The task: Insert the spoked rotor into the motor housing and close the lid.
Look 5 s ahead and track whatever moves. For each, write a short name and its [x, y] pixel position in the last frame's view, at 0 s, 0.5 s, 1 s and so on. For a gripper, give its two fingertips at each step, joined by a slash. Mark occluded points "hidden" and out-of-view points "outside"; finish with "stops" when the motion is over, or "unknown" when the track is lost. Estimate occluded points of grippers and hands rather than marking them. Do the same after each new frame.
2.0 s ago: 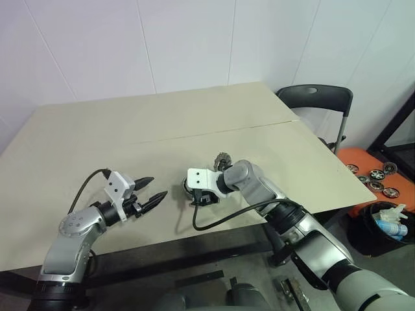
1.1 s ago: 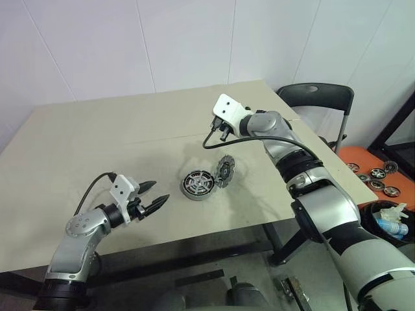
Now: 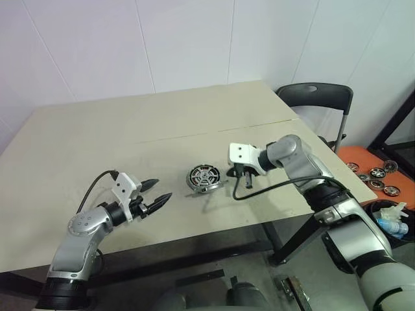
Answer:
grey motor lid: [211, 187] [215, 188] [217, 188] [214, 181] [210, 174] [209, 176] [209, 177] [210, 178] [208, 178] [206, 179] [209, 179]
right gripper: [230, 169]/[226, 174] [235, 170]/[233, 174] [228, 187]/[226, 192] [215, 181]/[213, 187] [205, 170]/[202, 174] [203, 171]/[201, 174] [206, 170]/[203, 184] [207, 169]/[204, 187] [208, 165]/[204, 186] [207, 167]/[202, 188] [210, 167]/[202, 184]

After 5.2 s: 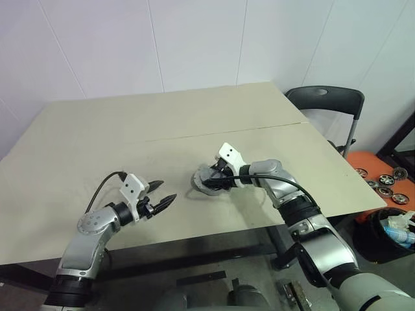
grey motor housing: [210, 181] [212, 181] [214, 181] [214, 181] [212, 182] [214, 183] [217, 183] [220, 183] [223, 183] [226, 183] [228, 184]
grey motor lid: [211, 179] [213, 179] [216, 178] [216, 180] [214, 182] [215, 182] [217, 181] [220, 180] [223, 180] [227, 180] [229, 182]
right gripper: [211, 167]/[202, 183] [215, 167]/[206, 182] [219, 166]/[211, 182] [217, 167]/[209, 183] [213, 169]/[206, 186] [214, 169]/[206, 186] [216, 168]/[209, 185] [219, 167]/[212, 184] [223, 167]/[216, 183] [228, 168]/[220, 183] [230, 170]/[222, 185]

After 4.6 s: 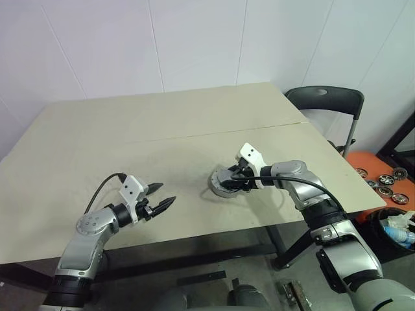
grey motor housing: [226, 183] [229, 184] [231, 186] [234, 190] [233, 192] [233, 192] [232, 192] [231, 192] [231, 192] [235, 193] [239, 194]
grey motor lid: [227, 180] [230, 182] [233, 185] [235, 187] [233, 190] [233, 190] [233, 189] [232, 190] [232, 190] [236, 191] [240, 191]
left gripper: [163, 184]/[176, 197] [169, 178]/[182, 191] [174, 172]/[187, 185] [178, 171]/[190, 185] [181, 170]/[192, 184] [196, 167]/[206, 182] [219, 176]/[224, 188] [235, 181]/[237, 185] [236, 184]/[237, 187] stops
right gripper: [228, 168]/[220, 184] [231, 170]/[222, 186] [233, 172]/[225, 187] [235, 175]/[227, 191] [233, 178]/[227, 194] [233, 178]/[227, 194] [232, 178]/[226, 194] [232, 178]/[226, 194] [232, 178]/[226, 194] [236, 178]/[230, 194] [239, 179]/[233, 195]

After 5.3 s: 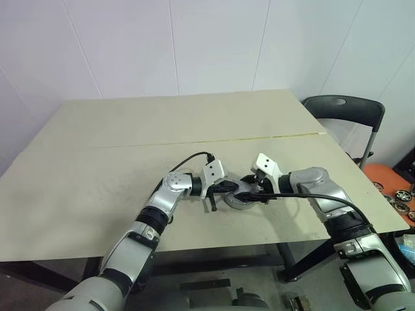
grey motor housing: [241, 194] [239, 194] [238, 190] [238, 188] [241, 188] [240, 192] [241, 195] [244, 195] [246, 196] [249, 196] [250, 196]
grey motor lid: [241, 192] [240, 191] [238, 187] [239, 185] [241, 185] [240, 190] [241, 192] [244, 193] [247, 193] [249, 194] [251, 194]
left gripper: [238, 185]/[238, 188] [237, 185]/[237, 187] [242, 176]/[242, 178] [243, 174]/[243, 177] [237, 174]/[237, 176] [222, 149]/[223, 150] [215, 154]/[216, 155] [218, 156]/[218, 158] [220, 158]/[220, 160] [223, 160]/[223, 162] [226, 163]/[226, 165]
right gripper: [241, 179]/[234, 196] [239, 179]/[233, 194] [240, 174]/[232, 191] [241, 172]/[233, 189] [239, 172]/[234, 190] [238, 176]/[233, 194] [239, 179]/[235, 197] [243, 179]/[238, 197] [245, 180]/[240, 197] [248, 181]/[243, 198] [250, 181]/[245, 198]

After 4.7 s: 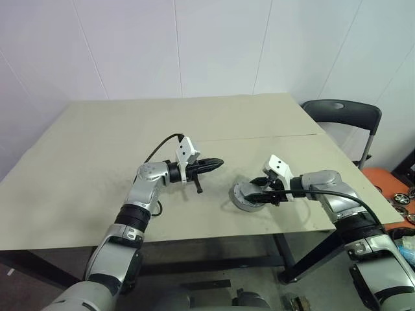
left gripper: [224, 161]/[224, 163] [227, 164]/[227, 166] [237, 176]/[237, 178] [251, 188]/[251, 190] [251, 183]/[251, 185] [249, 183]/[249, 185] [252, 188]/[252, 190] [252, 188]/[252, 190] [252, 188]/[252, 190] [250, 188]/[250, 190] [244, 186]/[244, 188]
right gripper: [249, 181]/[244, 198] [250, 181]/[245, 198] [251, 181]/[246, 198] [251, 181]/[245, 197] [250, 181]/[244, 197] [252, 183]/[245, 199] [257, 185]/[248, 200] [265, 182]/[262, 189] [272, 185]/[272, 187] [266, 198]/[268, 200] [250, 203]/[254, 207]

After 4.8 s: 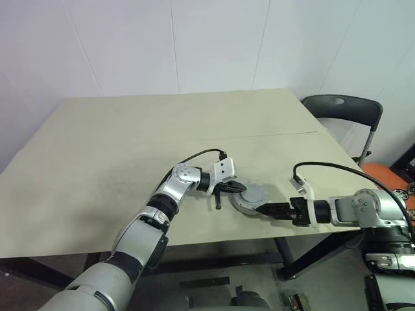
grey motor housing: [250, 200] [240, 191] [233, 184] [224, 178] [214, 173] [202, 168] [194, 160] [193, 158] stops
grey motor lid: [251, 197] [240, 189] [233, 182] [224, 176] [214, 170] [202, 165] [194, 157] [193, 156] stops
left gripper: [246, 188]/[246, 190] [241, 183]/[240, 185] [233, 175]/[233, 178] [207, 163]/[206, 166] [180, 151]/[179, 155] [165, 142]/[166, 145] [178, 146]/[178, 163] [191, 150]/[186, 172] [191, 148]/[188, 168] [192, 146]/[190, 164] [189, 144]/[187, 160]
right gripper: [255, 209]/[259, 211] [243, 193]/[247, 199] [234, 181]/[239, 190] [226, 173]/[230, 183] [218, 166]/[220, 176] [205, 161]/[207, 171] [197, 154]/[200, 165] [195, 154]/[199, 164] [196, 152]/[201, 165] [196, 150]/[202, 167] [196, 150]/[203, 168]

